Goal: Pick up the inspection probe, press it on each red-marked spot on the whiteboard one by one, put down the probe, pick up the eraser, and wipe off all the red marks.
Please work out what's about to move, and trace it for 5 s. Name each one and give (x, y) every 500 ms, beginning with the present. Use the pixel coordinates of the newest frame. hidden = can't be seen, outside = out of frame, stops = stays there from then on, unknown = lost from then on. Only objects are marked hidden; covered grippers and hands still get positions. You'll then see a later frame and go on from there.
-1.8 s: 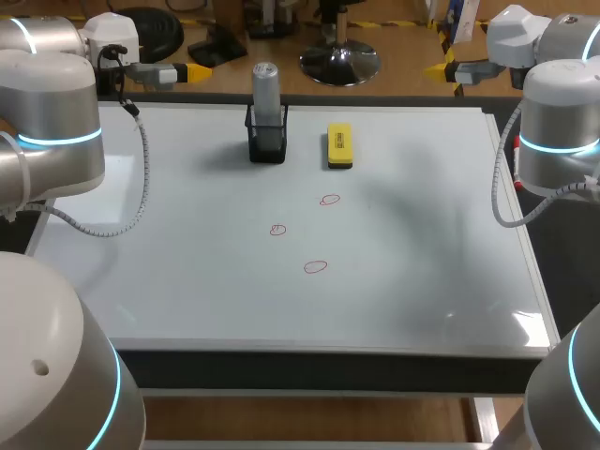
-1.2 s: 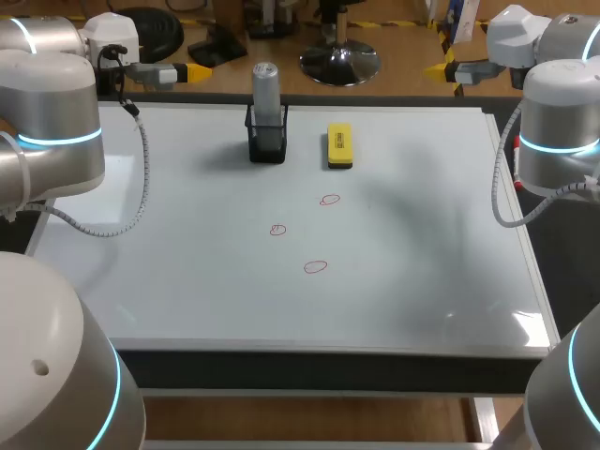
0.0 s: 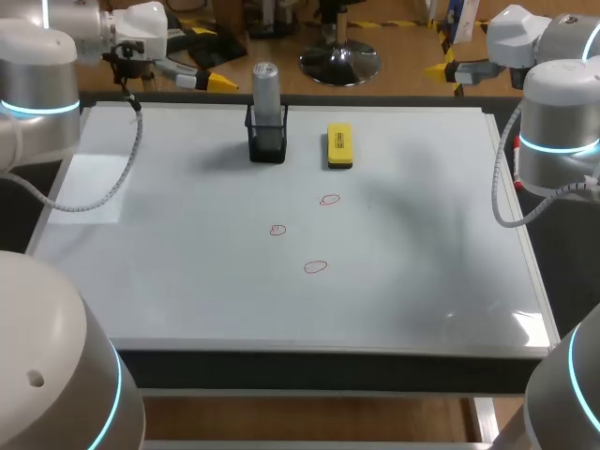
grey cylindrical inspection probe: (267, 108) (267, 108) (267, 108) (267, 108) (267, 107) (267, 106) (268, 98) (267, 79) (249, 62) (214, 62) (176, 91)
robot's left gripper: (225, 58) (248, 72) (267, 82) (279, 90) (278, 89) (278, 89) (278, 85) (277, 61) (268, 38) (224, 43) (184, 72)

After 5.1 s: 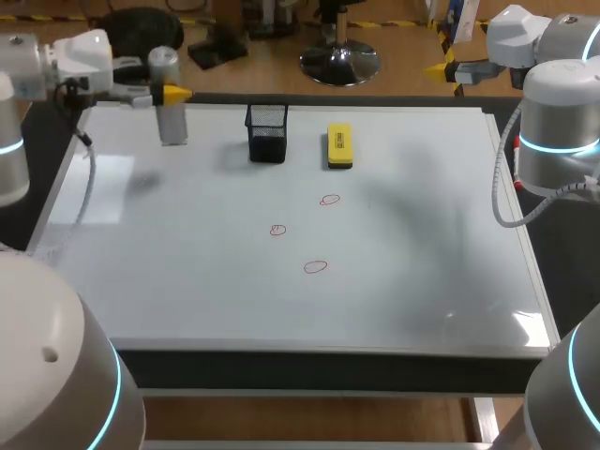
grey cylindrical inspection probe: (169, 97) (146, 124) (147, 127) stops
robot's left gripper: (178, 78) (156, 104) stops
robot's right gripper: (454, 50) (454, 50) (454, 50) (454, 50) (431, 61) (406, 74) (399, 78) (400, 75) (397, 75) (378, 97) (360, 121)

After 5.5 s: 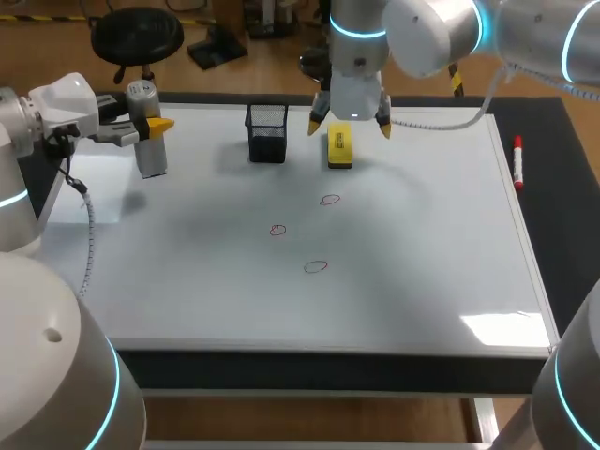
yellow whiteboard eraser: (340, 145) (340, 145) (340, 145) (344, 143) (365, 140) (402, 141) (435, 154) (445, 159) (450, 161) stops
robot's right gripper: (349, 136) (345, 141) (344, 143) (343, 143) (366, 132) (405, 135) (437, 152) (449, 155) stops

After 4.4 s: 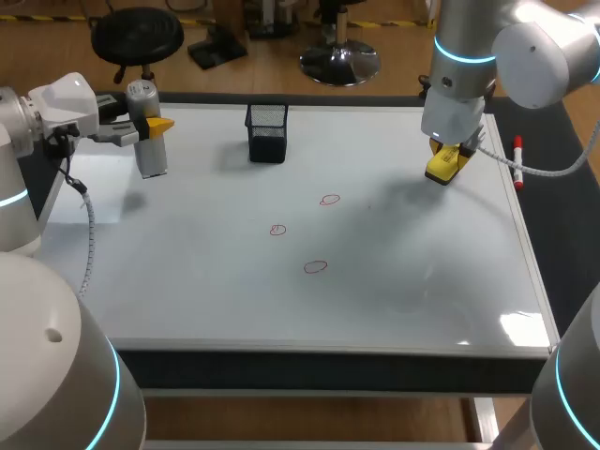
grey cylindrical inspection probe: (147, 129) (147, 129) (177, 151) (216, 174) (249, 184) (265, 187) (272, 189) (275, 190) (275, 190) (273, 187) (223, 190)
robot's left gripper: (155, 109) (155, 109) (179, 126) (227, 159) (261, 169) (277, 172) (284, 173) (286, 175) (285, 174) (284, 171) (246, 161)

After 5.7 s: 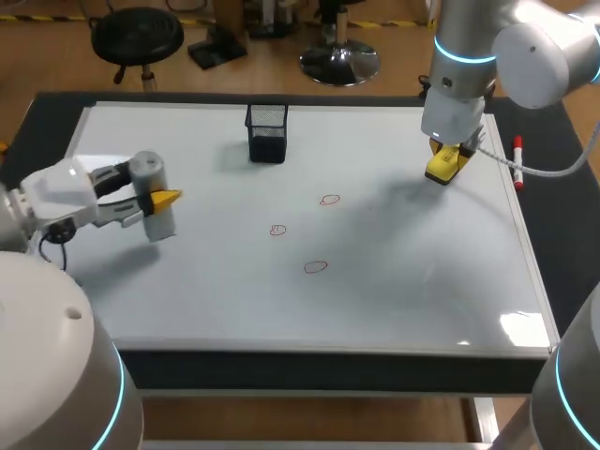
grey cylindrical inspection probe: (153, 196) (113, 216) (95, 225) stops
yellow whiteboard eraser: (450, 161) (450, 161) (450, 162) (450, 163) (409, 181) (352, 201) (299, 211) (262, 215) (259, 219) (267, 221) (282, 218)
robot's left gripper: (162, 176) (113, 193) (99, 205) stops
robot's right gripper: (450, 158) (450, 158) (450, 158) (450, 160) (410, 177) (352, 197) (298, 208) (260, 212) (256, 217) (264, 222) (283, 217)

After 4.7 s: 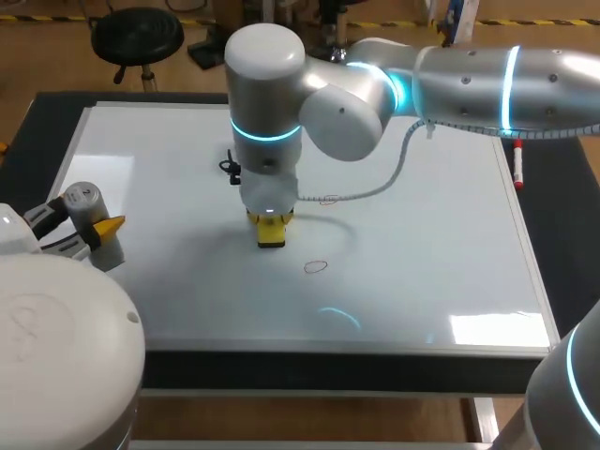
grey cylindrical inspection probe: (94, 227) (94, 227) (94, 227) (94, 227) (94, 227) (94, 227) (94, 227) (94, 227) (150, 200) (223, 162) (266, 149)
yellow whiteboard eraser: (270, 221) (290, 216) (340, 209) (391, 202) (442, 195) (455, 198) (468, 201) (482, 203) stops
robot's left gripper: (99, 205) (100, 205) (99, 204) (100, 204) (100, 204) (99, 204) (99, 204) (100, 204) (159, 177) (236, 141) (303, 131)
robot's right gripper: (271, 220) (290, 214) (308, 196) (374, 185) (442, 192) (476, 202) (482, 200) stops

